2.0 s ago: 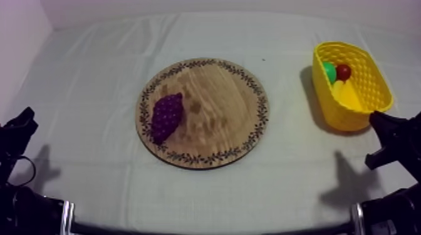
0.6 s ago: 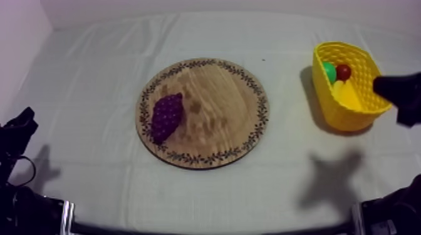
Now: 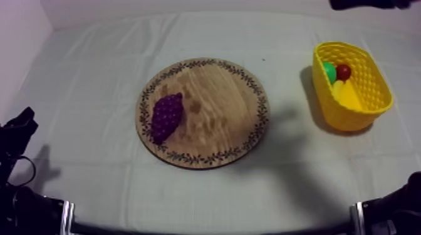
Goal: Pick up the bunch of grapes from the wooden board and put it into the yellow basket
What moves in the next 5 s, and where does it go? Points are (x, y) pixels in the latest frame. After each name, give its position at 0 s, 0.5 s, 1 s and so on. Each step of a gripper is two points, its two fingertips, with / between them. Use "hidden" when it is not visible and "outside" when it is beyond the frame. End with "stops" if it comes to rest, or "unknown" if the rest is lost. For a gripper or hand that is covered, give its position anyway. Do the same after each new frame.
purple bunch of grapes: (166, 117) (166, 117) (166, 117) (166, 117) (166, 117) (166, 117) (166, 117) (166, 117) (167, 112) (167, 84) (168, 57)
robot's right gripper: outside (261, 9)/(261, 8) (205, 53)/(205, 53) (172, 57)/(206, 49) (163, 67)/(220, 55) (156, 100)/(206, 86) (146, 116)/(191, 102) (149, 118)/(191, 105) (156, 118)/(186, 108) (153, 105)/(185, 95) (152, 55)/(189, 47)

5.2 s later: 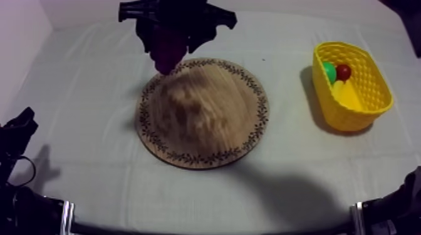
purple bunch of grapes: (168, 46) (227, 28) (308, 20) (335, 35) (349, 53) (356, 77) (355, 96) stops
robot's right gripper: (155, 45)/(195, 36) (209, 30)/(245, 23) (295, 22)/(324, 20) (354, 32)/(381, 33) (358, 46)/(384, 47) (343, 75)/(371, 72) (340, 69)/(376, 67) (365, 47)/(389, 49) (388, 61)/(395, 61) (396, 91)/(396, 91) (381, 118)/(381, 118)

